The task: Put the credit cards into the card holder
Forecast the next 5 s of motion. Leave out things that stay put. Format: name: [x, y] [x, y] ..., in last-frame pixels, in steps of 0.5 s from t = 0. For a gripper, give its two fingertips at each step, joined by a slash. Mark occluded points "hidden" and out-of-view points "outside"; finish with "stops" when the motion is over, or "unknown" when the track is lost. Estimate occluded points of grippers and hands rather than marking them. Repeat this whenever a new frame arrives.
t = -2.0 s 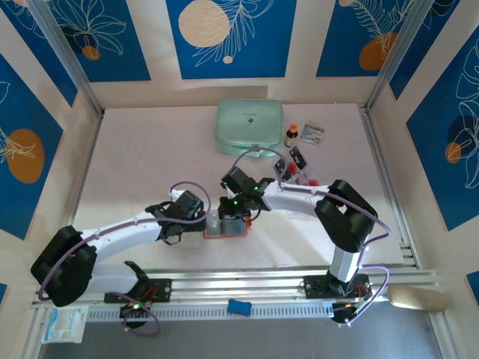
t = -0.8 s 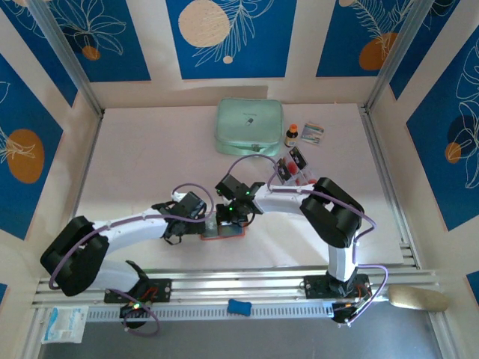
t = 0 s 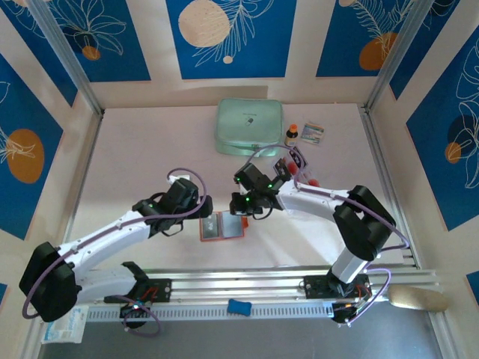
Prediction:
robot's left gripper: [179, 205]/[205, 203] [192, 209]/[217, 206] [194, 216]/[220, 214] [194, 221]/[220, 220] [195, 222]/[221, 221] [196, 221]/[220, 221] [195, 222]/[219, 221] [195, 222]/[219, 221] [194, 222]/[218, 222] [180, 216]/[207, 214] [165, 217]/[193, 214]
robot's right gripper: [234, 211]/[234, 211] [241, 211]/[242, 211] [238, 211]/[238, 211] [236, 212]/[236, 212] [230, 213]/[231, 213] [230, 213]/[231, 213] [230, 213]/[235, 214] [229, 215]/[233, 215] [227, 216]/[230, 216] [215, 209]/[225, 211] [201, 209]/[210, 210]

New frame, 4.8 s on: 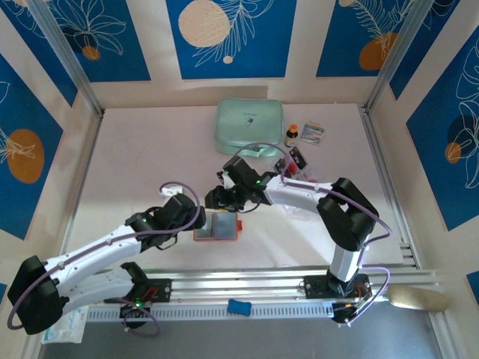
red card holder with clear sleeves: [216, 227] [216, 227] [216, 227] [216, 227] [217, 227] [231, 224] stops
robot's left gripper: [172, 215]/[199, 212] [164, 217]/[191, 212] [170, 211]/[196, 206] [175, 210]/[201, 206] [182, 208]/[208, 205] [186, 210]/[212, 207] stops
robot's right gripper: [207, 207]/[217, 208] [195, 216]/[205, 218] [197, 212]/[207, 214] [227, 210]/[238, 211] [243, 220]/[247, 220] [260, 213]/[262, 213] [279, 181]/[288, 182] [300, 173]/[309, 173] [304, 177]/[310, 176] [305, 182]/[308, 182] [305, 178]/[306, 178]

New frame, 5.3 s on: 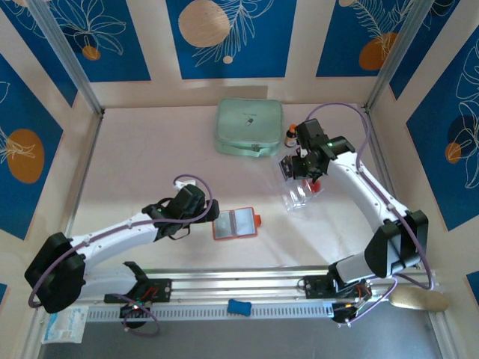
white credit card with red circle: [301, 176] [279, 186] [257, 203] [242, 214] [239, 213] [239, 214] [238, 217] [237, 220] [235, 222] [233, 223] [232, 223]
robot's left gripper: [187, 210]/[213, 207] [188, 208]/[214, 206] [192, 213]/[218, 212] [196, 220]/[221, 222] [192, 224]/[218, 226] stops
robot's right gripper: [305, 171]/[305, 171] [288, 170]/[289, 170] [259, 204]/[259, 204] [246, 210]/[246, 210] [243, 210]/[243, 210] [243, 210]/[243, 211] [242, 213]/[242, 213] [242, 217]/[242, 217] [241, 219]/[241, 219] [241, 220]/[241, 220] [235, 221]/[235, 221]

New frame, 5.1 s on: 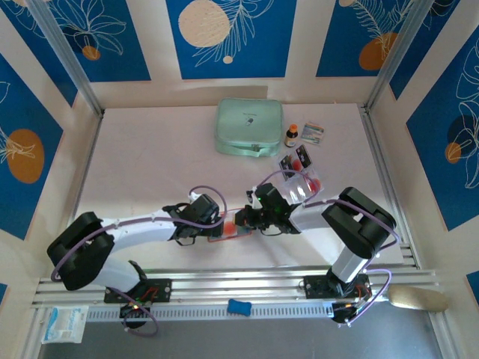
white credit card with red circle: [231, 224] [231, 224] [230, 225] [228, 225] [227, 225] [223, 226] [221, 227] [221, 227] [220, 227] [218, 228] [216, 231]
robot's left gripper: [191, 224]/[217, 226] [181, 224]/[207, 224] [178, 227]/[204, 227] [178, 227]/[204, 227] [178, 227]/[204, 226] [178, 226]/[204, 226] [178, 226]/[204, 226] [178, 225]/[204, 224] [178, 226]/[204, 226] [177, 226]/[204, 226] [172, 215]/[199, 213]
robot's right gripper: [235, 221]/[236, 221] [235, 221]/[238, 222] [237, 221]/[238, 221] [231, 222]/[231, 222] [238, 216]/[241, 217] [234, 219]/[234, 219] [225, 223]/[225, 223] [228, 220]/[229, 220] [230, 223]/[230, 223] stops

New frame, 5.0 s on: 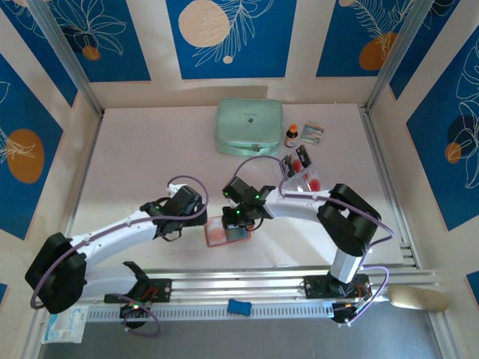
robot's left gripper: [172, 215]/[199, 212] [175, 213]/[202, 210] [188, 209]/[214, 207] [201, 210]/[227, 210] [206, 218]/[233, 219] [202, 222]/[228, 223] stops
robot's right gripper: [227, 224]/[227, 224] [240, 212]/[251, 211] [253, 215]/[265, 215] [267, 219]/[268, 219] [252, 215]/[252, 215] [244, 215]/[245, 215] [256, 222]/[257, 222] [254, 220]/[254, 220] [247, 221]/[248, 221] [242, 222]/[242, 222] [241, 219]/[243, 219]

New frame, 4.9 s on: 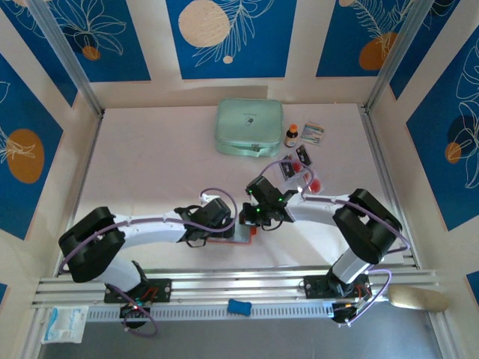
red card holder with clear sleeves: [230, 229] [229, 229] [228, 229] [227, 229] [227, 229] [227, 229] [227, 229] [227, 229] [230, 226] [234, 222] [239, 218]
white credit card with red circle: [218, 228] [217, 228] [216, 228] [214, 228] [214, 228] [214, 228] [214, 228] [214, 228] [218, 225] [222, 221] [227, 217]
robot's left gripper: [203, 224]/[228, 226] [203, 224]/[228, 226] [203, 224]/[228, 226] [200, 222]/[225, 224] [181, 216]/[207, 216] [170, 218]/[197, 216] [176, 214]/[203, 212] [186, 214]/[212, 213] [189, 214]/[215, 213] stops
robot's right gripper: [242, 221]/[242, 221] [242, 221]/[246, 222] [238, 222]/[243, 223] [235, 220]/[241, 221] [217, 213]/[230, 215] [204, 219]/[218, 221] [213, 212]/[226, 215] [241, 215]/[255, 216] [251, 224]/[255, 225] [259, 216]/[259, 216] [268, 199]/[279, 202]

